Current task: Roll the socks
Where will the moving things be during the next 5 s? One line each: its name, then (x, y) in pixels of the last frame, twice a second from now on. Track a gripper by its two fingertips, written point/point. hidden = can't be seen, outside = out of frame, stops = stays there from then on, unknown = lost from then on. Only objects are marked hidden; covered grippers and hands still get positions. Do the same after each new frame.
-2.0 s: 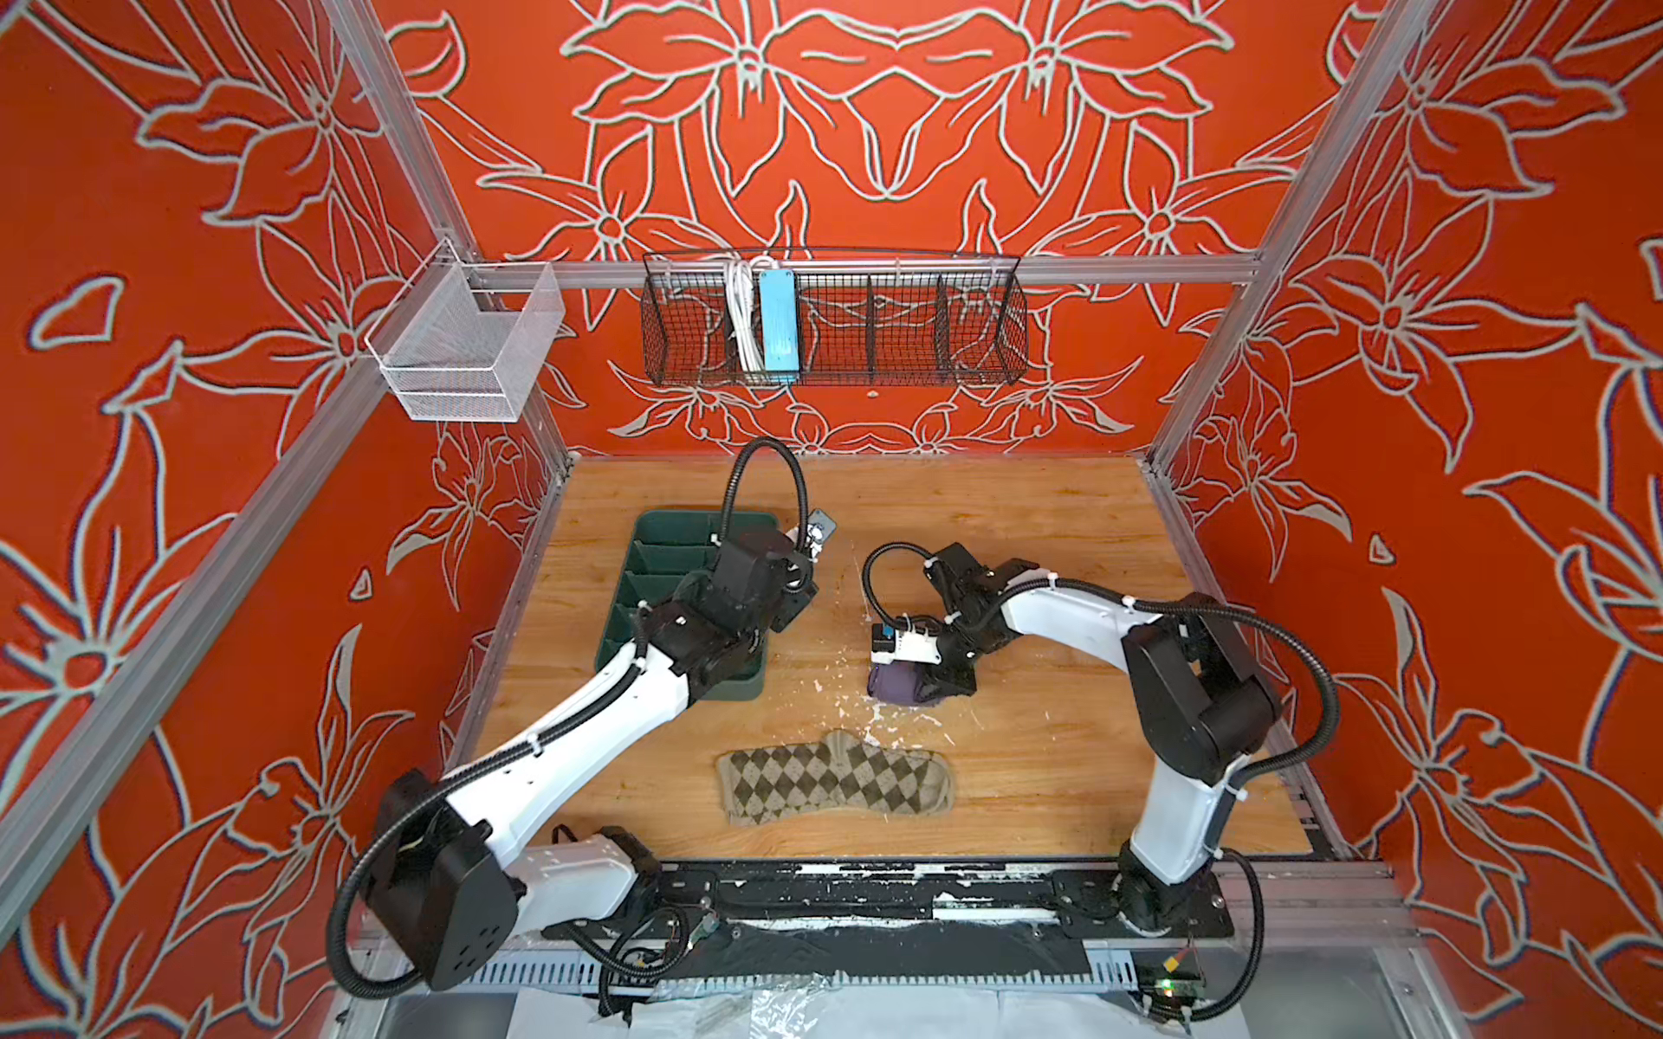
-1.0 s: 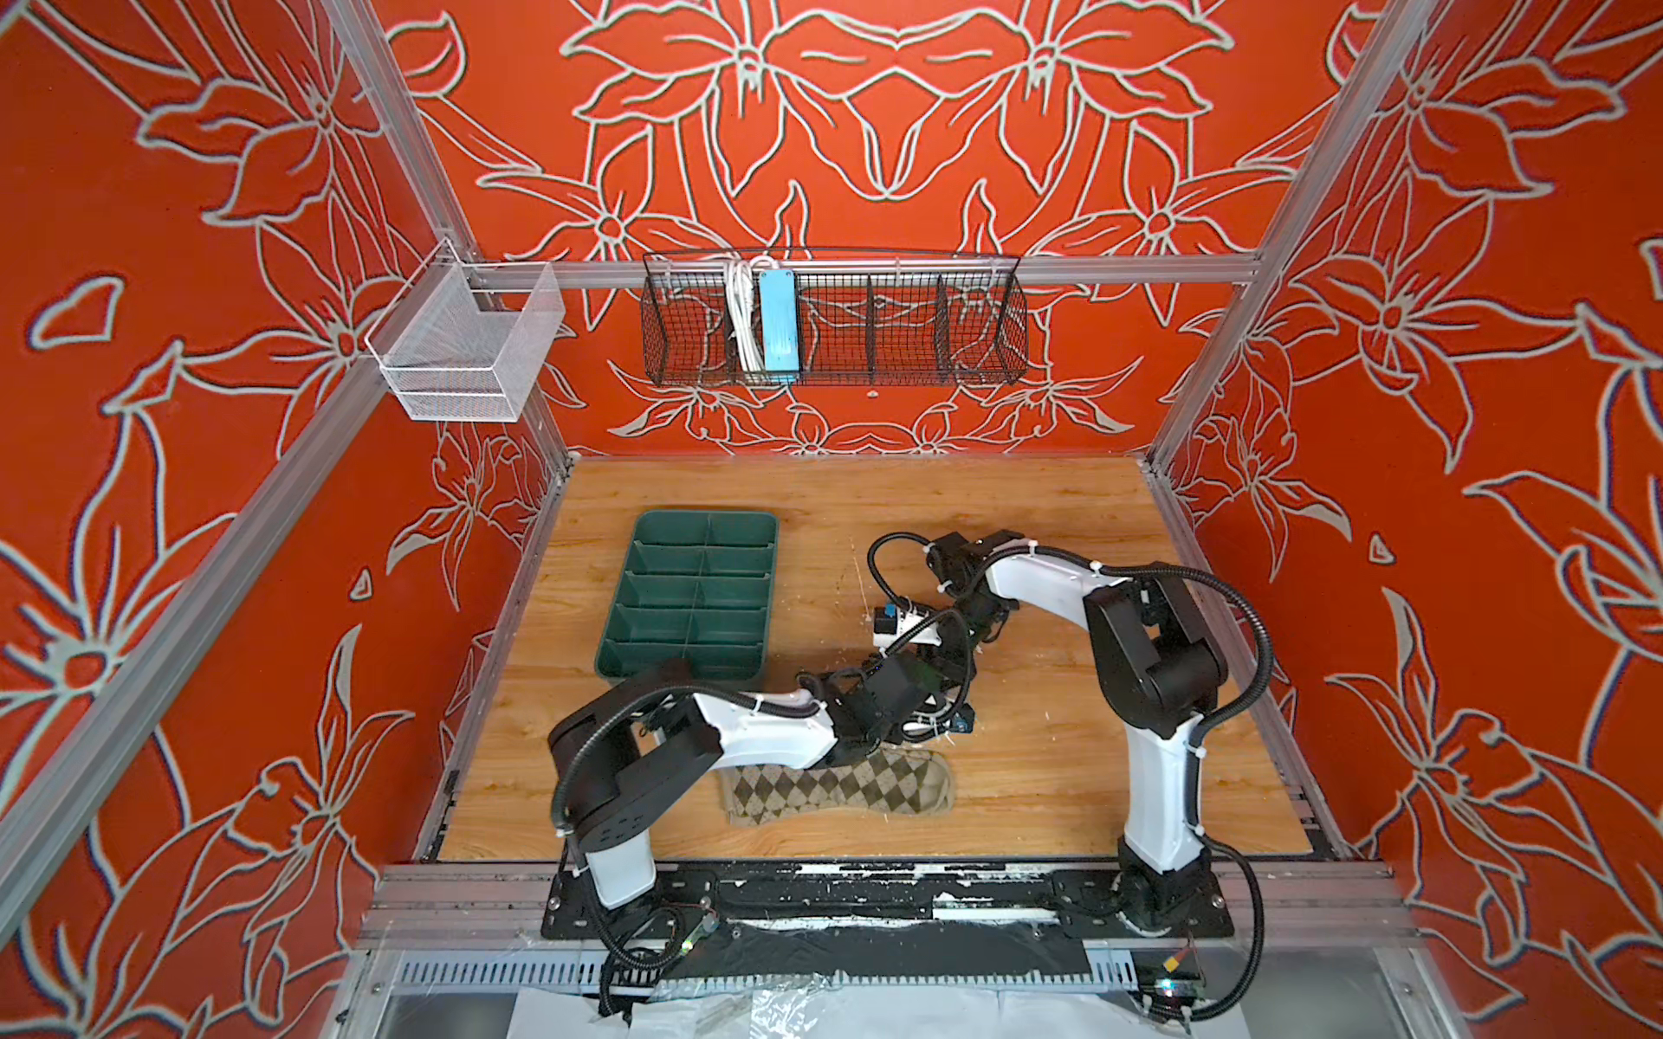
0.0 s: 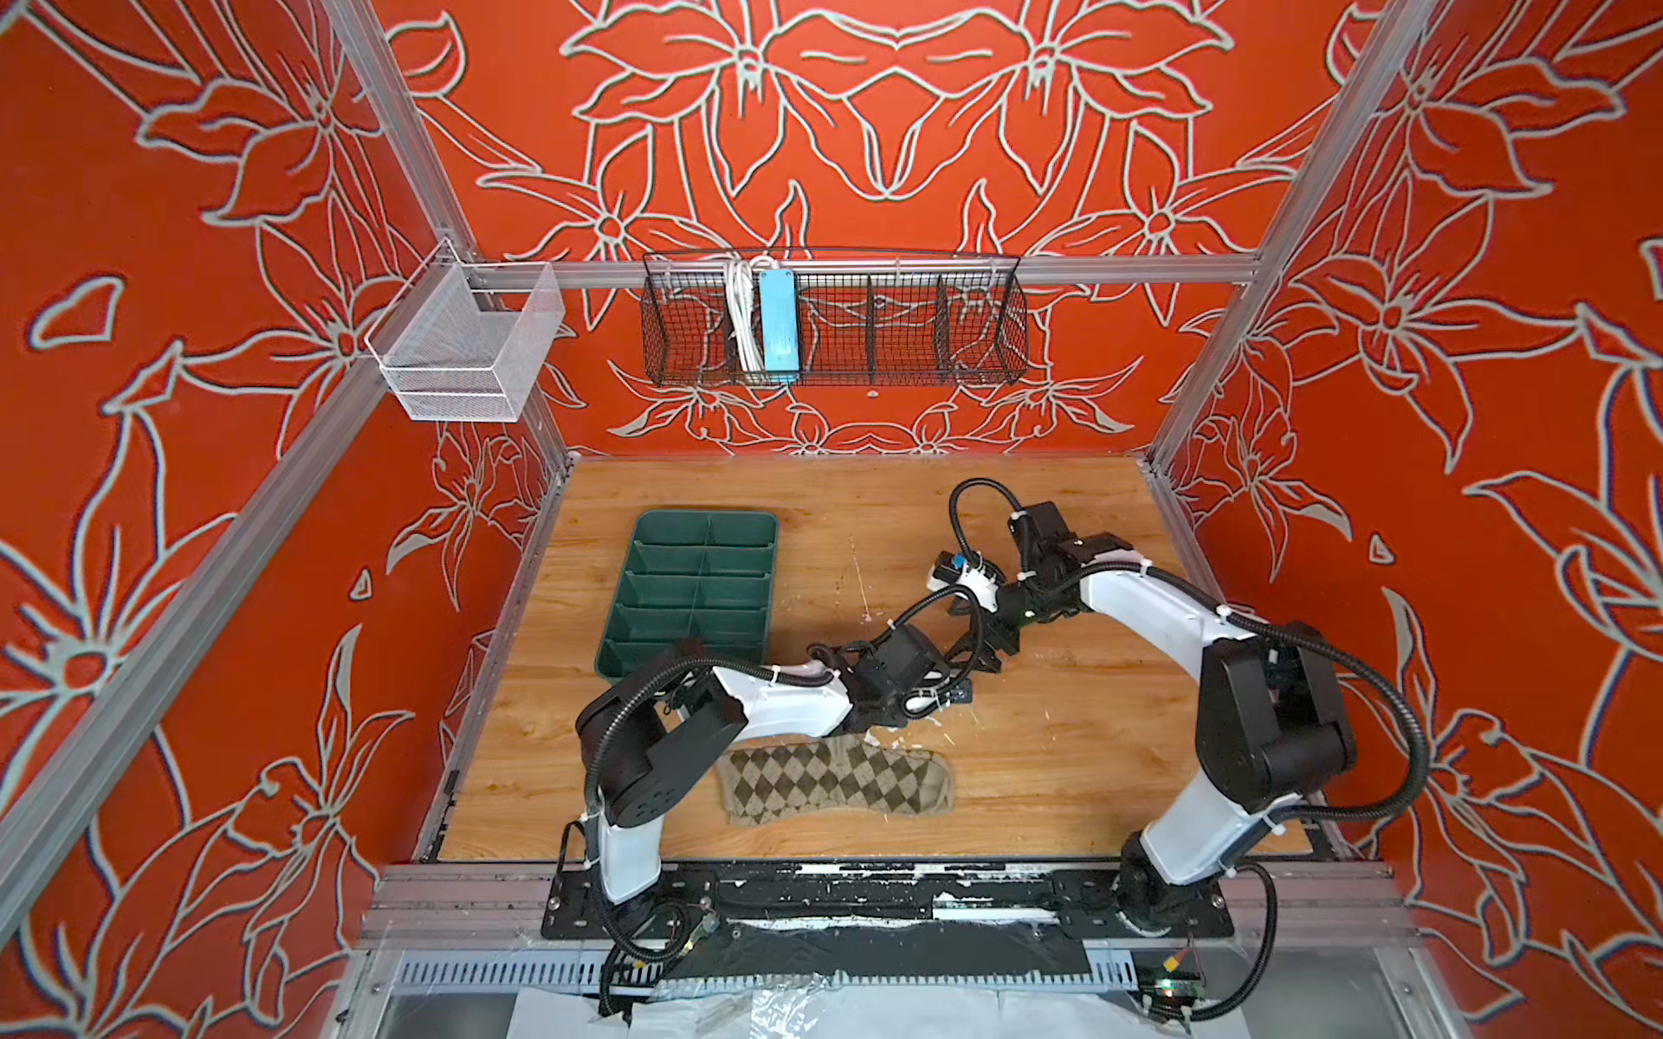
purple rolled sock: (915, 683) (906, 678) (903, 678) (902, 680) (902, 681) (900, 681) (901, 683) (902, 683) (909, 686) (903, 656) (847, 577)
left gripper: (928, 701)/(902, 686) (901, 688)/(871, 686) (896, 675)/(872, 677) (894, 669)/(875, 673) (892, 666)/(874, 671) (889, 665)/(871, 670) (891, 667)/(873, 672) (895, 668)/(877, 674) (891, 654)/(872, 664) (849, 606)/(808, 608) (774, 597)/(681, 582)
right gripper: (993, 670)/(967, 655) (1013, 636)/(982, 596) (948, 688)/(939, 655) (918, 704)/(918, 675) (909, 699)/(909, 671) (903, 697)/(903, 670) (904, 698)/(904, 672) (906, 699)/(906, 673) (914, 702)/(914, 676) (911, 672)/(911, 646) (860, 592)/(860, 566)

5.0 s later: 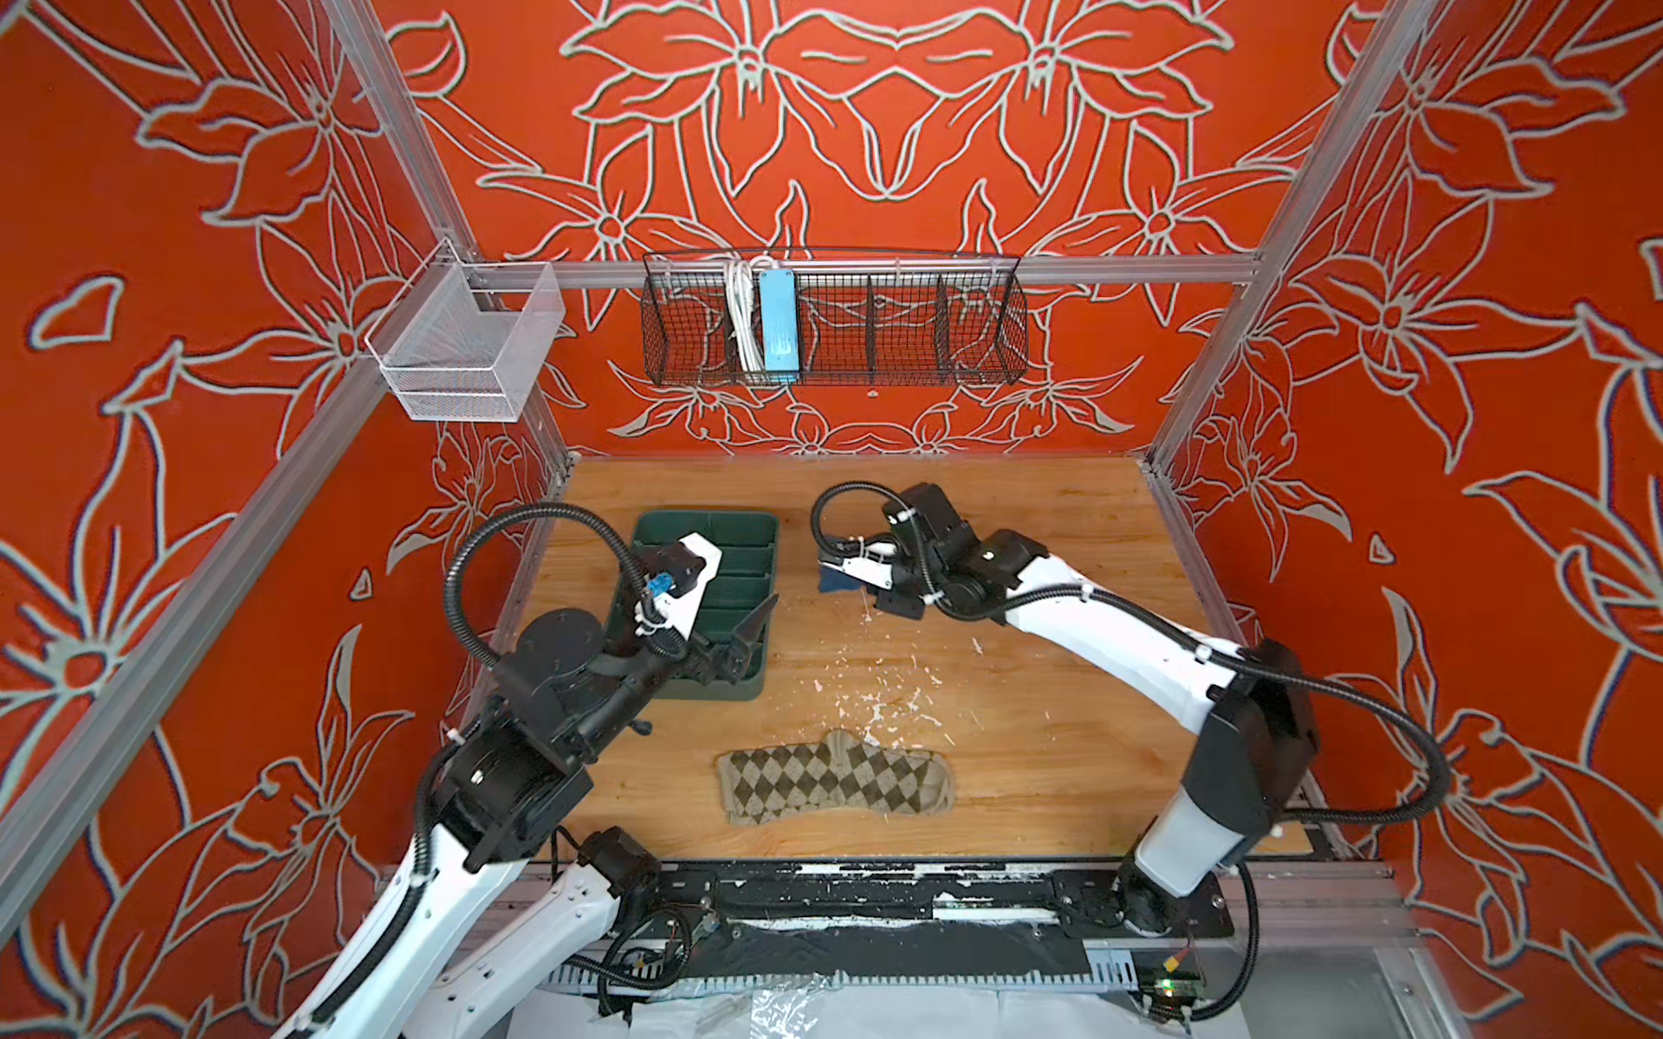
purple rolled sock: (847, 577) (771, 609) (734, 624) (810, 618) (899, 626) (892, 617) stops
green divided tray: (691, 600) (691, 600) (703, 595) (778, 583) (873, 584) (862, 584) (856, 587) stops
left gripper: (774, 597)/(681, 582) (721, 628)/(624, 600) (690, 648)/(591, 610) (701, 646)/(607, 606) (735, 634)/(650, 590) (737, 627)/(650, 583) (742, 618)/(656, 578) (749, 609)/(666, 572) (754, 607)/(672, 570) (759, 605)/(678, 569) (764, 603)/(686, 566)
right gripper: (860, 592)/(860, 566) (776, 621)/(774, 597) (735, 635)/(733, 612) (811, 629)/(810, 607) (899, 636)/(902, 613) (895, 628)/(895, 607) (892, 626)/(892, 605) (887, 618)/(879, 599) stops

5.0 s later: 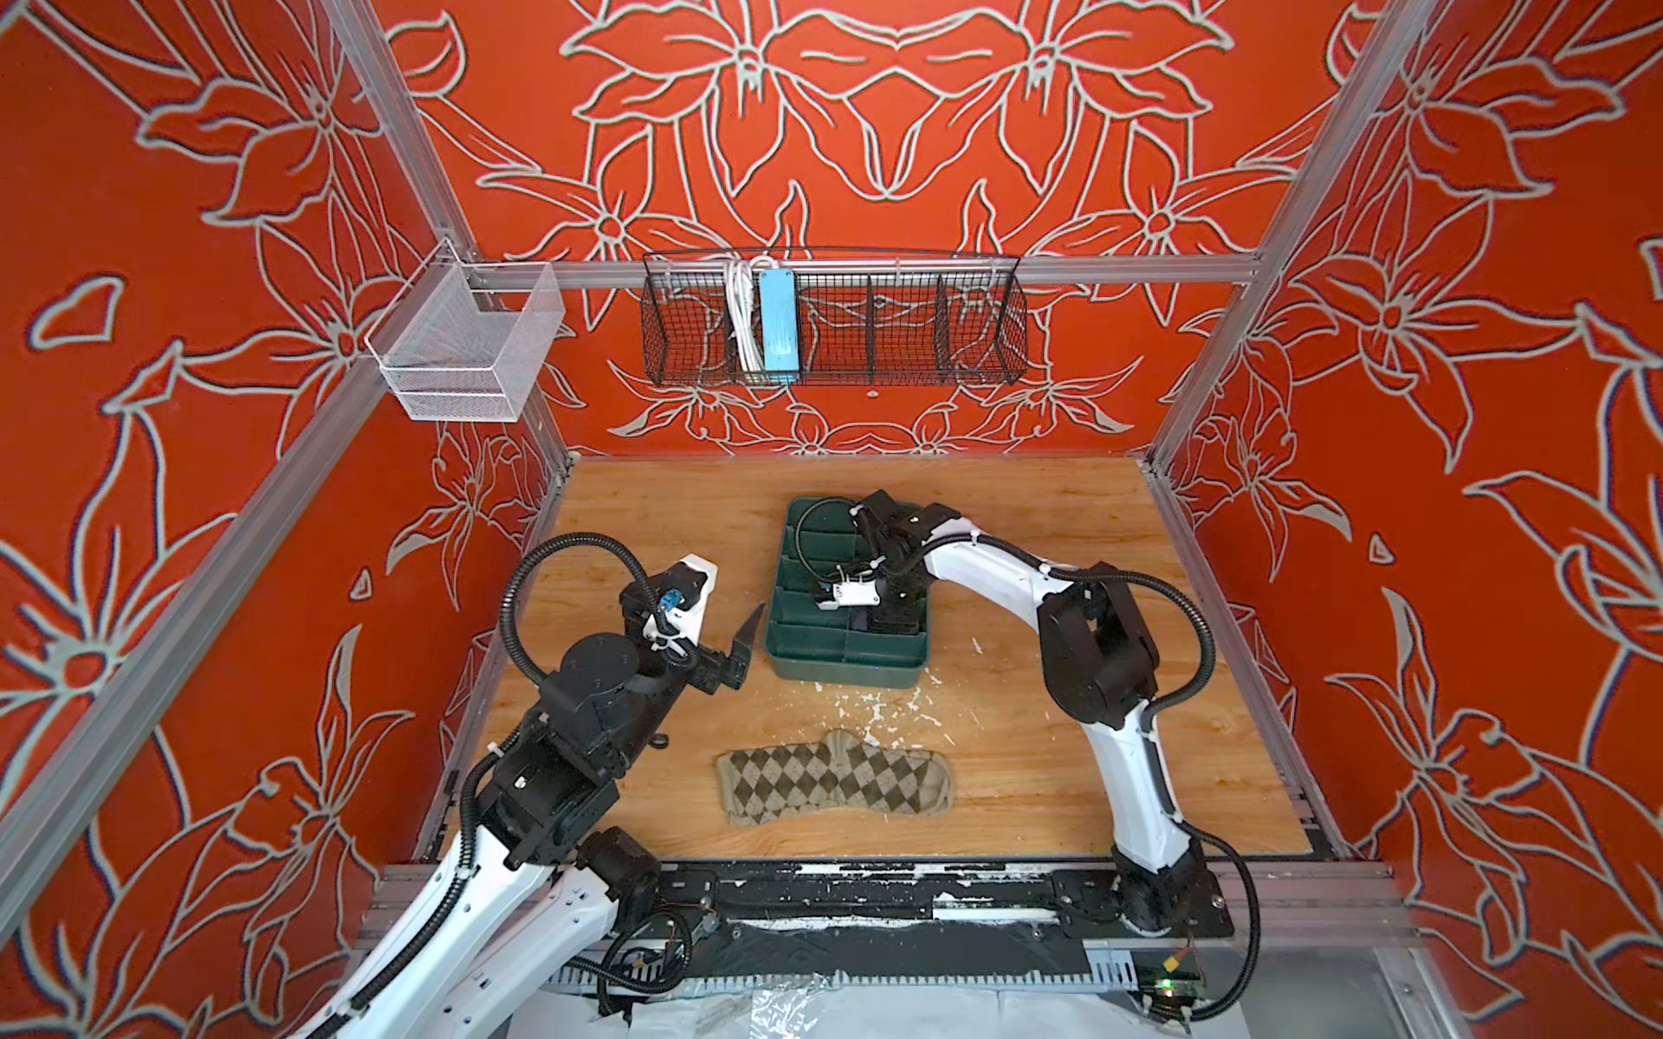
purple rolled sock: (886, 618) (886, 618) (886, 618) (886, 618) (886, 618) (886, 618) (886, 618) (886, 618) (886, 618) (900, 618) (971, 616)
green divided tray: (850, 590) (850, 590) (850, 590) (850, 590) (850, 590) (850, 590) (850, 590) (850, 590) (850, 590) (864, 589) (936, 588)
left gripper: (764, 603)/(686, 566) (769, 595)/(699, 564) (781, 579)/(728, 570) (758, 608)/(729, 583) (753, 611)/(736, 579) (764, 608)/(746, 577) (756, 623)/(741, 592) stops
right gripper: (886, 629)/(876, 610) (891, 623)/(881, 605) (952, 577)/(929, 536) (972, 623)/(957, 584) (954, 627)/(948, 593) (935, 626)/(933, 595) (928, 613)/(925, 582) (901, 601)/(894, 578) (874, 589)/(863, 574) (871, 581)/(857, 571) (937, 578)/(922, 570)

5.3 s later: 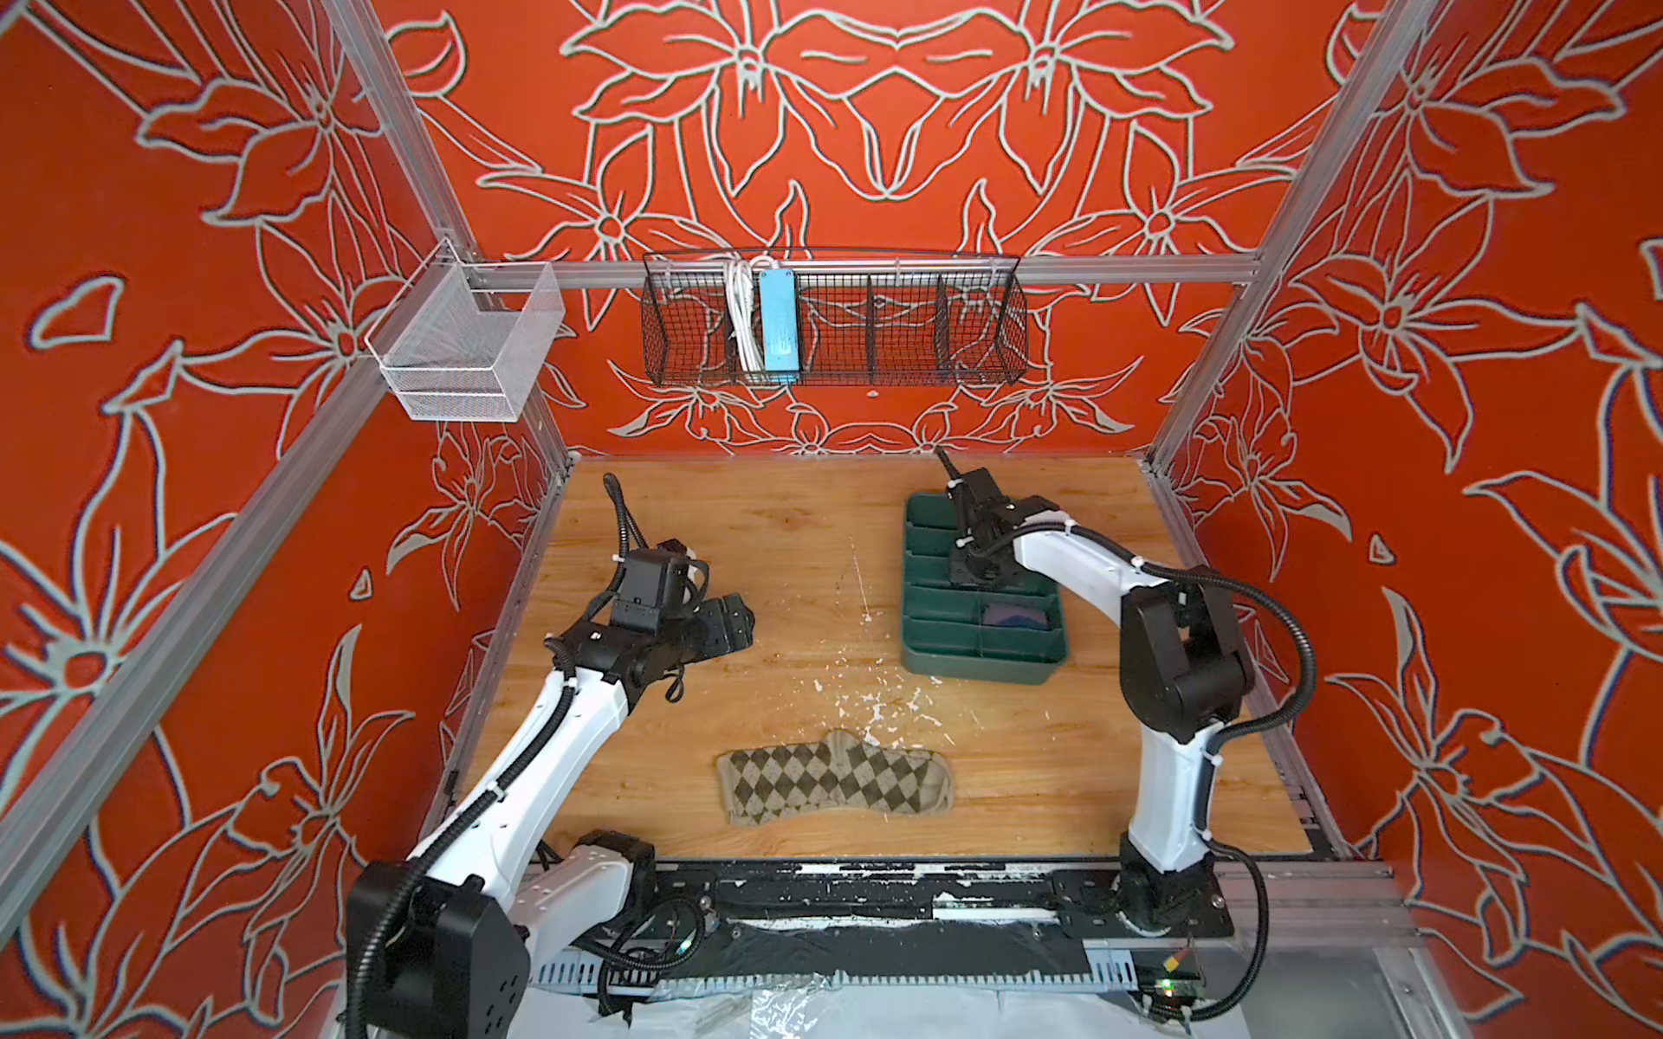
purple rolled sock: (1013, 616) (1071, 610) (1105, 606) (1115, 608) (1115, 608) (1115, 608) (1115, 608) (1115, 608) (1115, 608) (1115, 608) hidden
green divided tray: (980, 587) (1034, 584) (1068, 577) (1081, 579) stops
brown argyle sock: (834, 777) (834, 777) (834, 777) (834, 777) (834, 777) (834, 777) (835, 775) (845, 753) (869, 705) stops
left gripper: (754, 629)/(741, 597) (756, 629)/(743, 597) (759, 635)/(745, 604) (759, 646)/(741, 615) (751, 650)/(735, 617) (754, 652)/(738, 620) (755, 649)/(740, 618) (748, 652)/(731, 618) (743, 658)/(726, 624) (750, 654)/(744, 620) (754, 664)/(764, 628)
right gripper: (977, 577)/(961, 569) (1029, 574)/(1013, 566) (1062, 567)/(1045, 560) (1037, 601)/(1018, 586) (938, 741)/(920, 703) (942, 781)/(929, 748) (942, 781)/(933, 757) (927, 713)/(913, 699) (902, 643)/(886, 632) (920, 641)/(903, 618) (932, 662)/(914, 623)

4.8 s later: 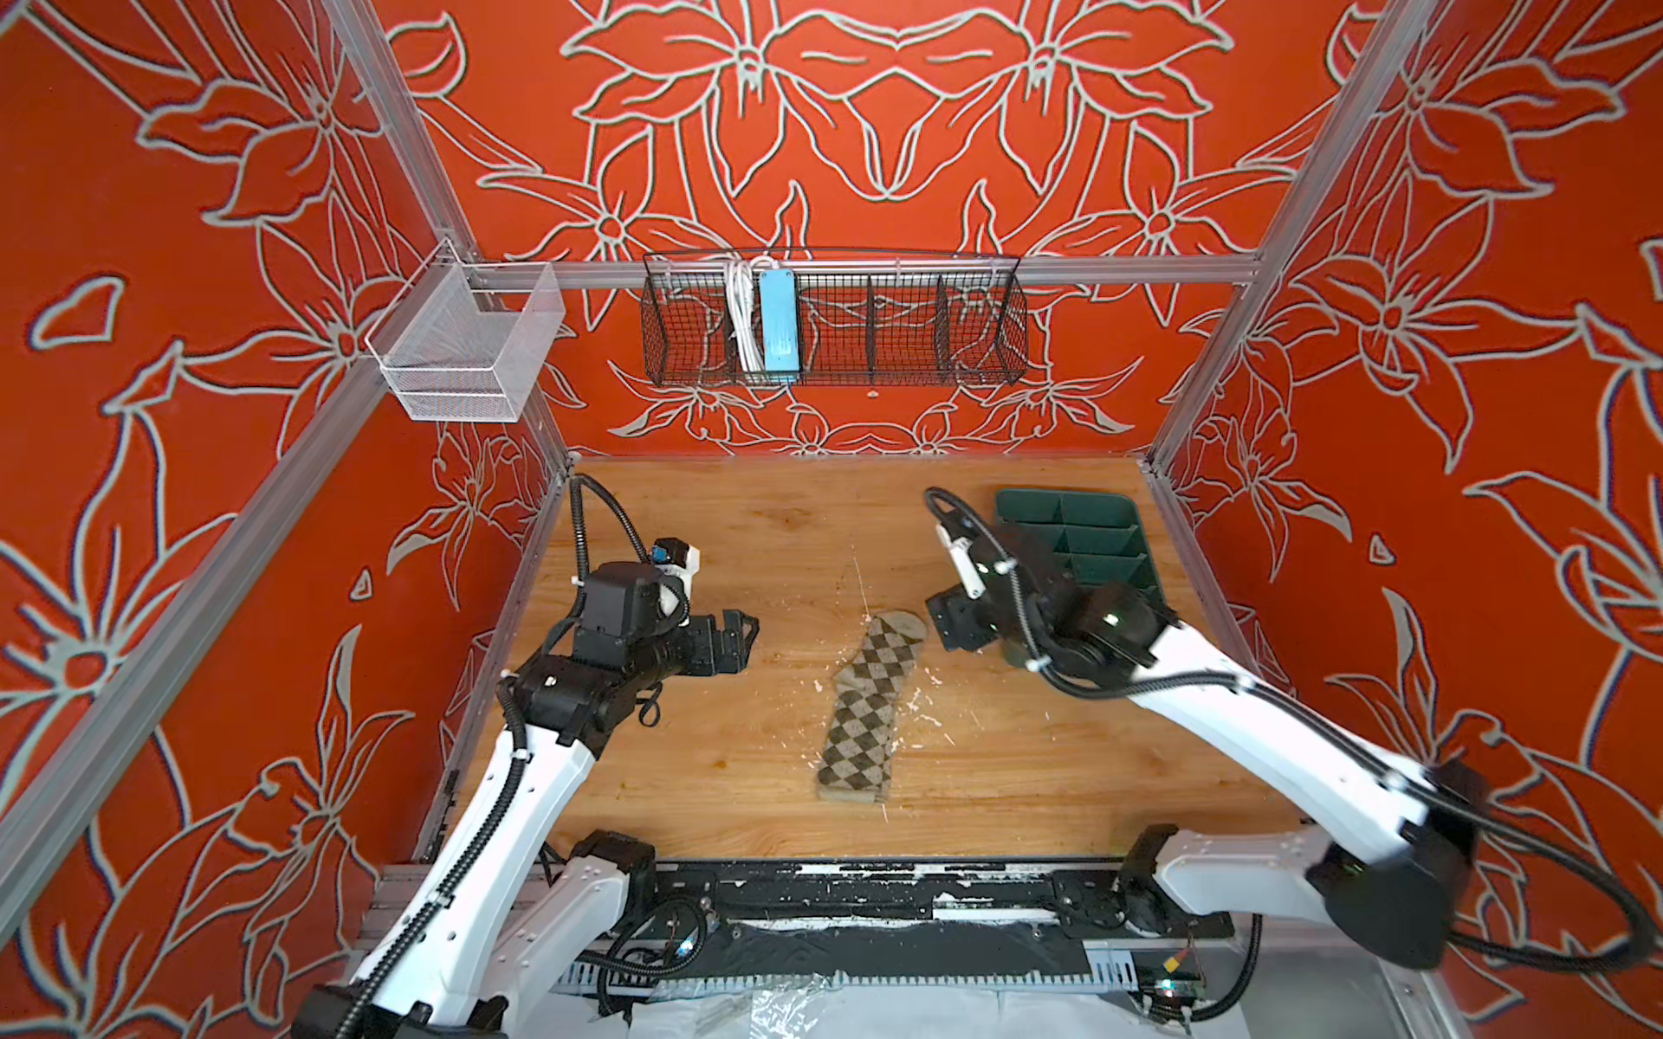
left gripper: (748, 652)/(756, 618) (761, 683)/(777, 642) (801, 690)/(762, 657) (816, 714)/(766, 671) (814, 747)/(772, 684) (793, 753)/(761, 675) (787, 755)/(758, 683) (780, 757)/(754, 689) (785, 761)/(759, 692) (813, 773)/(794, 717) (851, 787)/(840, 753)
right gripper: (948, 647)/(928, 605) (907, 686)/(894, 649) (878, 658)/(868, 629) (873, 665)/(865, 637) (860, 668)/(856, 640) (909, 774)/(915, 735) (879, 787)/(883, 755) (850, 796)/(852, 770) (856, 784)/(851, 760) (875, 768)/(862, 746) (878, 755)/(865, 734)

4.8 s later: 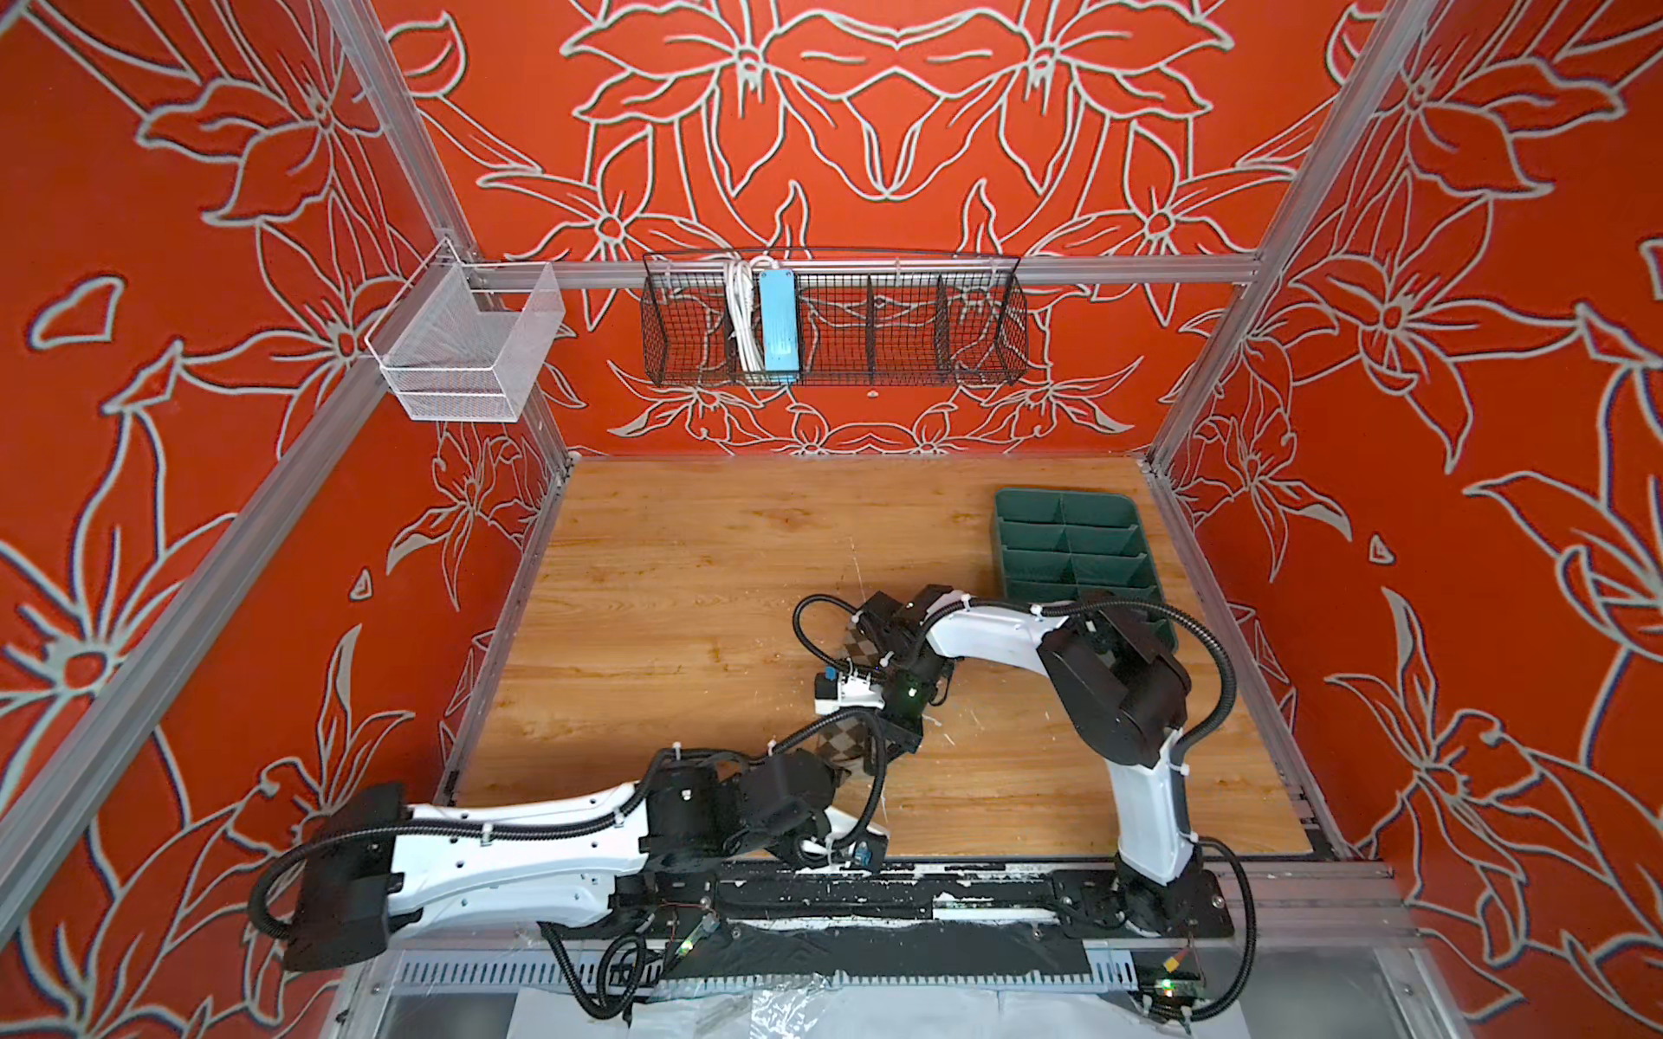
left gripper: (844, 787)/(834, 753) (862, 787)/(849, 753) (869, 785)/(852, 753) (875, 778)/(850, 755) (842, 808)/(793, 808) (850, 779)/(819, 777) (852, 775)/(826, 775) (855, 771)/(834, 774) (838, 745)/(821, 736) (790, 704)/(774, 665) (784, 725)/(765, 676)
right gripper: (878, 756)/(865, 735) (878, 754)/(865, 733) (878, 753)/(865, 732) (907, 741)/(890, 722) (990, 694)/(948, 642) (985, 735)/(974, 688) (924, 762)/(921, 723) (863, 790)/(868, 758) (855, 790)/(860, 762) (861, 793)/(856, 766) (871, 786)/(858, 763)

